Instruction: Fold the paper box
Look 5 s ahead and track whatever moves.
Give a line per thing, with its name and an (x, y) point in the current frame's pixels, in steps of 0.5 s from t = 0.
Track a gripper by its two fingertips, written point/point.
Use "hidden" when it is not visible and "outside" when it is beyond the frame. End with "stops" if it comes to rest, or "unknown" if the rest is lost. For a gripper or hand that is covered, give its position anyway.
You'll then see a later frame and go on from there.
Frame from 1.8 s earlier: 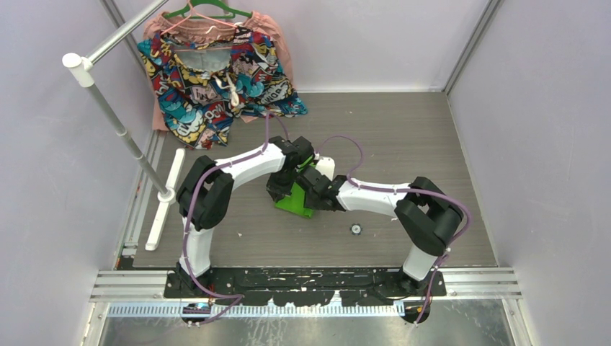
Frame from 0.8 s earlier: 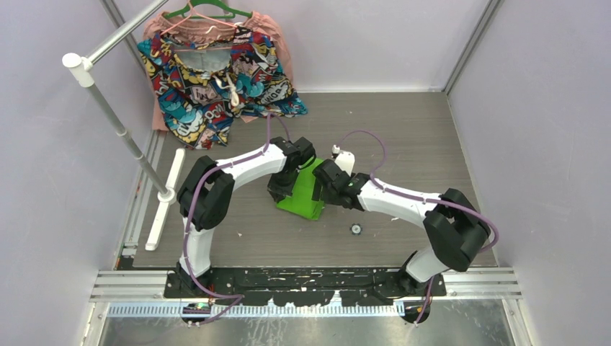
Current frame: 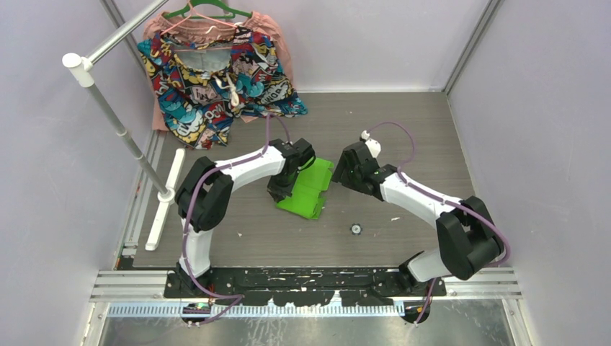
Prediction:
green paper box: (305, 188) (306, 187) (309, 185) (310, 186) (309, 188) (311, 188) (308, 191) (303, 194) (299, 195) (296, 196) (293, 198)
robot's right gripper: (334, 177)/(349, 183) (346, 164)/(361, 173) (336, 160)/(349, 168) (319, 162)/(329, 169) (307, 174)/(316, 180) (307, 178)/(312, 181) (308, 183)/(314, 186) (303, 185)/(308, 188) (296, 187)/(301, 189) (289, 188)/(293, 190) (287, 189)/(291, 192)

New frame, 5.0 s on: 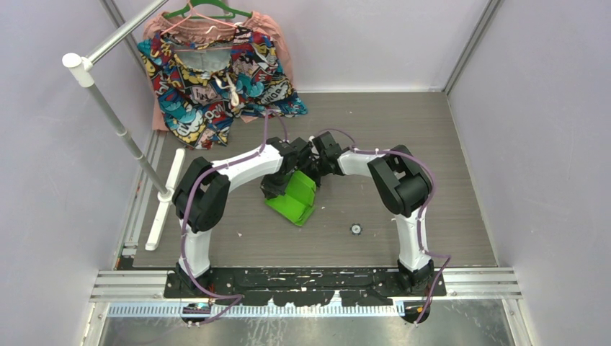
green paper box: (293, 198) (298, 195) (301, 191) (300, 185) stops
robot's right gripper: (287, 189)/(291, 192) (286, 190)/(291, 192) (318, 169)/(327, 175) (340, 174)/(348, 178) (322, 199)/(329, 201) (319, 195)/(326, 199) (318, 196)/(325, 199) (316, 195)/(323, 198) (316, 191)/(323, 194) (314, 191)/(321, 194) (311, 191)/(318, 193)

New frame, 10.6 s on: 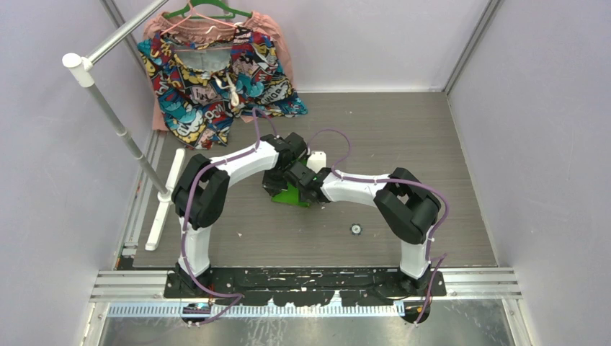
robot's right gripper: (308, 196)/(320, 197) (309, 197)/(320, 197) (310, 195)/(323, 195) (309, 190)/(323, 190) (303, 181)/(317, 183) (301, 181)/(317, 183) (305, 181)/(319, 183) (315, 186)/(327, 189) (319, 186)/(329, 189) (317, 189)/(326, 192) (313, 187)/(321, 190)

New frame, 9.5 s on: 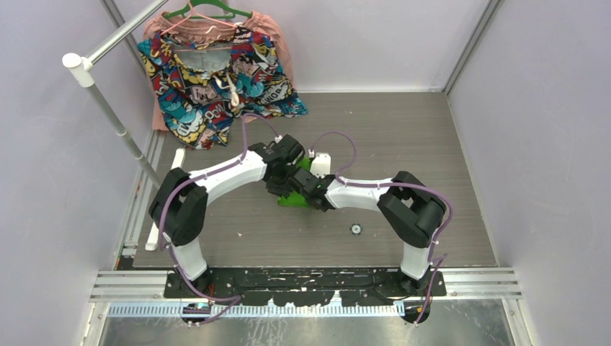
robot's left gripper: (282, 195)/(287, 196) (285, 194)/(287, 195) (283, 194)/(286, 195) (257, 184)/(265, 182) (266, 200)/(266, 199) (269, 196)/(270, 195) (270, 193)/(273, 191) (272, 193)/(275, 191) (274, 191)/(276, 189) (279, 190)/(281, 188) (281, 188)/(283, 187)

